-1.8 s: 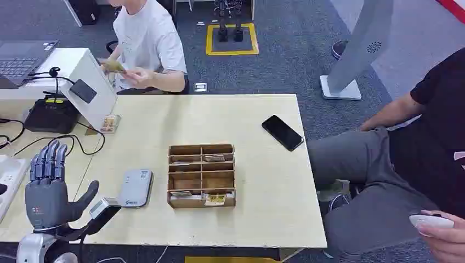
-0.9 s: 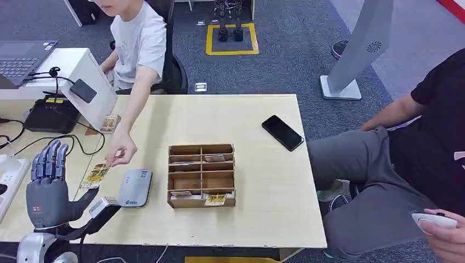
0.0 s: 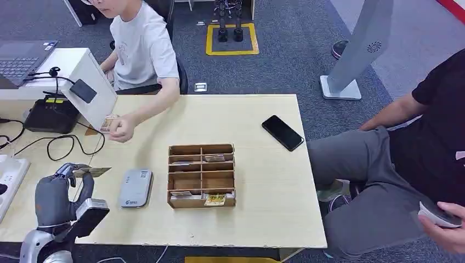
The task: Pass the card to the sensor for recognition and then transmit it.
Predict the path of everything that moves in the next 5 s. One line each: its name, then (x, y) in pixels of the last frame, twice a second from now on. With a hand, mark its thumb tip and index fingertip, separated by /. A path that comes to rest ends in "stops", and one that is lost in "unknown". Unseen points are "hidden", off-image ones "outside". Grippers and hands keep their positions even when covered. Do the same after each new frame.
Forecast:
gold printed card: (92, 172) (105, 171) (118, 177) (128, 179) (129, 180) (125, 184) (124, 187) (113, 172) (102, 148) (94, 127) (97, 114)
white and black handheld controller: (439, 215) (402, 227) (386, 216) (374, 218) (368, 238) (366, 248) (374, 243) (397, 234) (399, 221) (385, 204) (400, 182)
white-edged smartphone: hidden hidden hidden (109, 69) (108, 53) (108, 44) (108, 44) (107, 44) hidden hidden hidden
left robot hand: (87, 174)/(84, 166) (100, 174)/(88, 167) (114, 179)/(102, 173) (124, 180)/(113, 175) (125, 180)/(114, 175) (120, 183)/(109, 178) (118, 186)/(109, 181) (109, 174)/(97, 170) (98, 152)/(86, 148) (90, 131)/(81, 125) (93, 121)/(72, 106)
left hand of person in white: (102, 68)/(100, 72) (106, 68)/(103, 72) (110, 69)/(107, 74) (111, 64)/(107, 68) (111, 49)/(103, 52) (114, 39)/(102, 40) (114, 39)/(102, 40) (114, 40)/(101, 41) (108, 44)/(97, 45) (100, 50)/(92, 50) (94, 51)/(86, 49)
right hand of person in white: (110, 129)/(110, 136) (113, 70)/(111, 75) (110, 74)/(107, 76) (108, 71)/(102, 71) (108, 56)/(100, 56) (109, 46)/(99, 44) (110, 45)/(99, 44) (110, 46)/(98, 45) (109, 64)/(98, 67) (107, 94)/(99, 102) (107, 110)/(101, 120)
right hand of person in black, with wristwatch: (438, 203)/(419, 217) (400, 217)/(385, 234) (384, 207)/(371, 223) (371, 210)/(360, 225) (364, 228)/(356, 246) (361, 239)/(356, 257) (371, 234)/(361, 252) (397, 224)/(379, 239) (398, 210)/(381, 223) (381, 193)/(367, 205) (399, 174)/(381, 182)

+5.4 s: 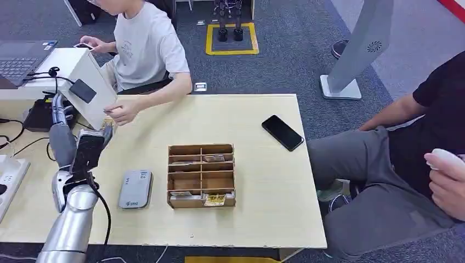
gold printed card: (112, 111) (110, 117) (109, 121) stops
white and black handheld controller: (448, 161) (440, 160) (429, 160) (410, 167) (403, 171) (403, 174) (406, 174) (417, 167) (419, 165) (420, 168) (414, 169)
white-edged smartphone: (84, 47) (84, 39) (84, 30) (86, 20) (88, 12) (88, 12) (87, 13) (86, 14) (86, 17) (84, 23) (83, 27)
left robot hand: (110, 126)/(60, 94) (143, 172)/(128, 134) (172, 209)/(185, 168) (180, 217)/(193, 177) (182, 214)/(190, 171) (180, 211)/(185, 168) (178, 211)/(183, 168) (178, 211)/(181, 167) (180, 204)/(178, 158) (179, 202)/(175, 157) (175, 199)/(168, 155)
left hand of person in white: (92, 44)/(81, 40) (92, 37)/(83, 33) (93, 30)/(86, 26) (95, 21)/(89, 16) (98, 16)/(93, 11) (97, 16)/(93, 11) (96, 17)/(92, 11) (96, 17)/(92, 11) (96, 19)/(90, 14) (93, 25)/(88, 19) (92, 29)/(87, 23)
right hand of person in white: (108, 108)/(105, 112) (105, 114)/(103, 120) (103, 119)/(100, 128) (104, 120)/(100, 130) (104, 121)/(101, 130) (106, 122)/(105, 131) (108, 123)/(108, 133) (107, 122)/(105, 131) stops
right hand of person in black, with wristwatch: (458, 156)/(425, 155) (449, 156)/(419, 155) (438, 157)/(411, 157) (420, 164)/(392, 164) (411, 165)/(385, 168) (411, 168)/(384, 172) (414, 169)/(387, 172) (426, 161)/(397, 163) (429, 160)/(400, 161) (430, 164)/(400, 165) (423, 165)/(395, 166)

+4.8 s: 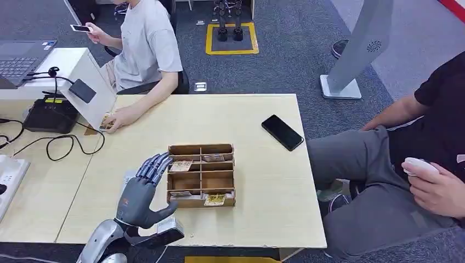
white and black handheld controller: (421, 168) (403, 171) (389, 173) (384, 167) (378, 162) (371, 160) (368, 160) (365, 160) (361, 159) (356, 158) (354, 161)
white-edged smartphone: (81, 28) (84, 25) (83, 25) (83, 25) (82, 27) (80, 29) (80, 30) (80, 36) (80, 39) stops
left robot hand: (177, 202)/(172, 158) (173, 195)/(163, 151) (170, 192)/(163, 149) (173, 190)/(166, 150) (178, 188)/(170, 148) (182, 184)/(174, 144) (185, 183)/(178, 144) (189, 185)/(182, 146) (189, 185)/(183, 145) (189, 180)/(182, 142) (189, 178)/(183, 140)
left hand of person in white: (92, 30)/(86, 24) (94, 28)/(89, 23) (93, 28)/(88, 23) (93, 28)/(88, 23) (92, 29)/(87, 23) (90, 31)/(86, 26) (91, 33)/(86, 27) (90, 37)/(85, 31) (91, 39)/(84, 33) stops
right hand of person in black, with wristwatch: (431, 163)/(402, 165) (412, 166)/(386, 169) (398, 168)/(372, 170) (393, 163)/(369, 164) (387, 159)/(363, 159) (381, 157)/(357, 157) (378, 158)/(354, 156) (375, 158)/(351, 157) (371, 156)/(348, 156) (366, 155)/(343, 155) (364, 158)/(342, 160)

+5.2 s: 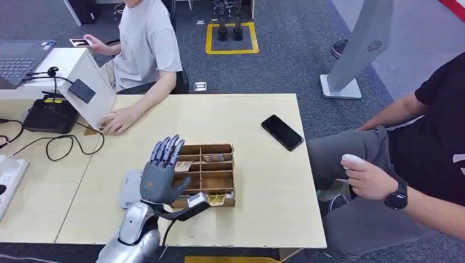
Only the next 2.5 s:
gold printed card: (180, 166) (180, 166) (151, 135) (123, 103) (115, 100) (110, 99)
white and black handheld controller: (353, 163) (354, 166) (397, 149) (440, 132) (397, 143) (371, 150)
left robot hand: (189, 178)/(183, 140) (182, 172)/(183, 164) (152, 134)/(150, 125) (122, 97)/(116, 86) (117, 95)/(113, 86) (114, 94)/(110, 86)
left hand of person in white: (91, 42)/(84, 36) (91, 42)/(84, 36) (92, 48)/(86, 43) (93, 54)/(88, 49) (97, 62)/(93, 61) (100, 66)/(96, 68)
right hand of person in white: (104, 117)/(100, 126) (105, 117)/(100, 126) (106, 116)/(102, 124) (108, 115)/(103, 122) (114, 100)/(110, 108) (118, 92)/(115, 100)
right hand of person in black, with wristwatch: (363, 160)/(341, 162) (363, 163)/(342, 166) (411, 147)/(381, 149) (458, 131)/(421, 131) (413, 141)/(379, 143) (386, 147)/(354, 150)

